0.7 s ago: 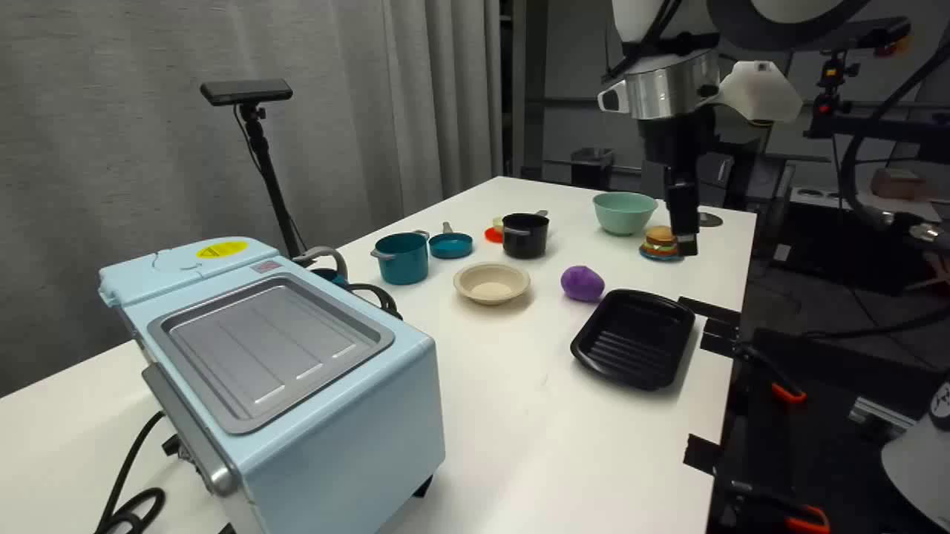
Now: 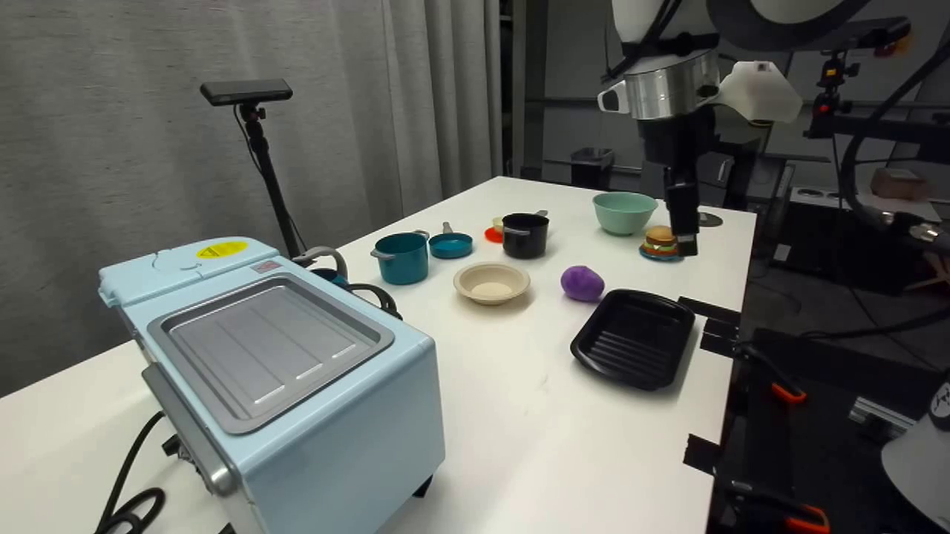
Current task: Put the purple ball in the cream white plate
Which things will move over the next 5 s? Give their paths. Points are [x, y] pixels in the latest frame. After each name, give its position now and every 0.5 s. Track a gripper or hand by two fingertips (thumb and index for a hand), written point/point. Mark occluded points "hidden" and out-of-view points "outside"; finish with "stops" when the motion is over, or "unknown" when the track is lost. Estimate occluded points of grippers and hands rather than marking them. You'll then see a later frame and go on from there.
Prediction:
purple ball: [582, 283] [582, 283] [582, 283] [582, 283] [582, 283] [588, 282] [595, 281] [595, 263] [577, 209] [535, 174] [498, 208]
human hand: outside outside outside outside outside outside outside outside outside [909, 208]/[870, 226] [912, 234]/[869, 248]
gripper: [683, 215]/[685, 250] [680, 211]/[680, 245] [643, 197]/[631, 222] [581, 221]/[565, 244] [565, 260]/[550, 285] [577, 271]/[563, 297] [596, 277]/[585, 299] [597, 281]/[593, 288] [579, 217]/[579, 217] [530, 182]/[530, 182] [483, 240]/[483, 240]

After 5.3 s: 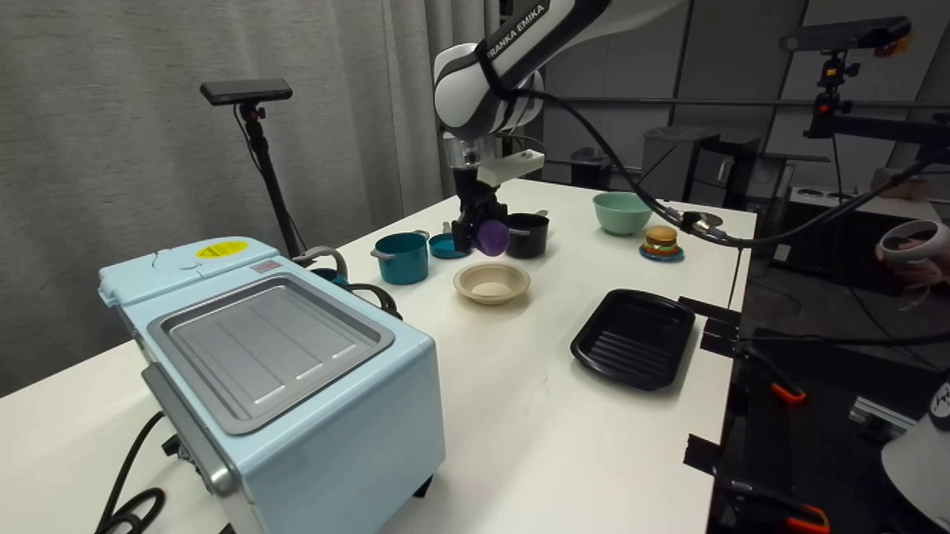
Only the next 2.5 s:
purple ball: [490, 237] [501, 243] [505, 233] [487, 282] stops
human hand: [916, 236]/[877, 249] [921, 223]/[871, 238] [934, 188]/[891, 202] [917, 175]/[882, 187] outside outside
gripper: [488, 256]/[488, 256] [502, 259]/[498, 262] [511, 229]/[490, 242] [508, 207]/[478, 220] [518, 189]/[488, 202] [519, 191]/[489, 203]

